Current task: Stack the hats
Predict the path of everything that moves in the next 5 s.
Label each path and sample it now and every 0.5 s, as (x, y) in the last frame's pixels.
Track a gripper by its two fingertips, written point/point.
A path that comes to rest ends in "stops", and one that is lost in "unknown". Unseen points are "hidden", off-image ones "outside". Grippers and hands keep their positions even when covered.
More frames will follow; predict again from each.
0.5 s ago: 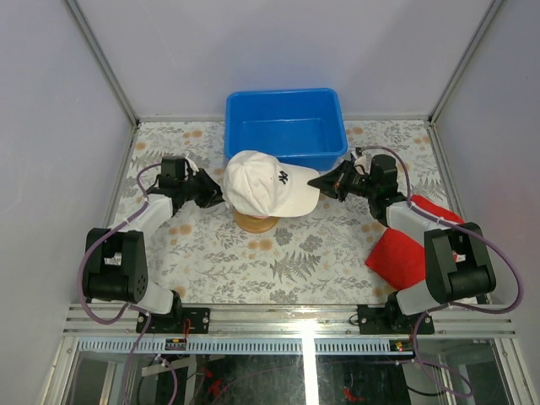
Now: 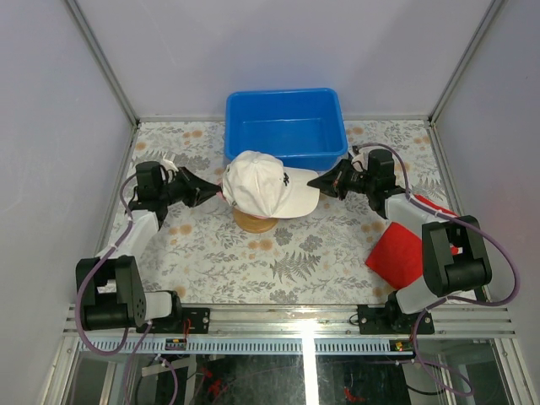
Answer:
robot's left gripper: (220, 188)/(221, 187) (209, 190)/(210, 183) (214, 190)/(216, 183) (223, 189)/(225, 183) (229, 190)/(229, 189) (228, 193)/(228, 193) (229, 199)/(229, 199) (227, 198)/(228, 198) (220, 181)/(222, 176) (210, 184)/(212, 176) (177, 174)/(193, 155)
robot's right gripper: (309, 185)/(309, 185) (308, 185)/(308, 185) (308, 185)/(308, 185) (308, 185)/(308, 185) (308, 185)/(308, 185) (308, 189)/(308, 189) (310, 191)/(310, 191) (316, 194)/(323, 201) (319, 194)/(327, 202) (319, 192)/(328, 200) (335, 177)/(358, 185)

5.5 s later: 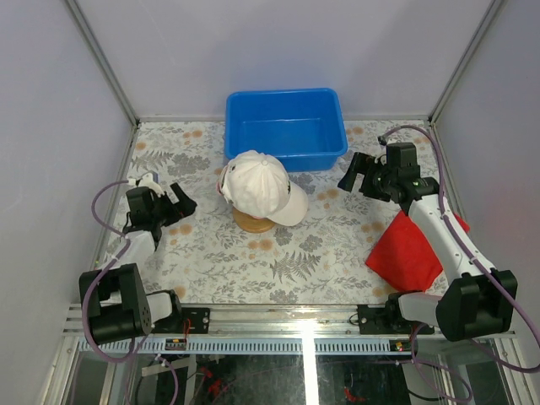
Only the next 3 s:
robot's left gripper: (173, 212)/(195, 202) (164, 217)/(189, 208) (154, 229)/(180, 218) (150, 224)/(177, 215) (158, 223)/(186, 218) (156, 214)/(185, 211) (157, 217)/(186, 213)
robot's right gripper: (340, 184)/(364, 191) (340, 190)/(365, 197) (351, 213)/(378, 212) (366, 231)/(394, 229) (372, 221)/(402, 219) stops

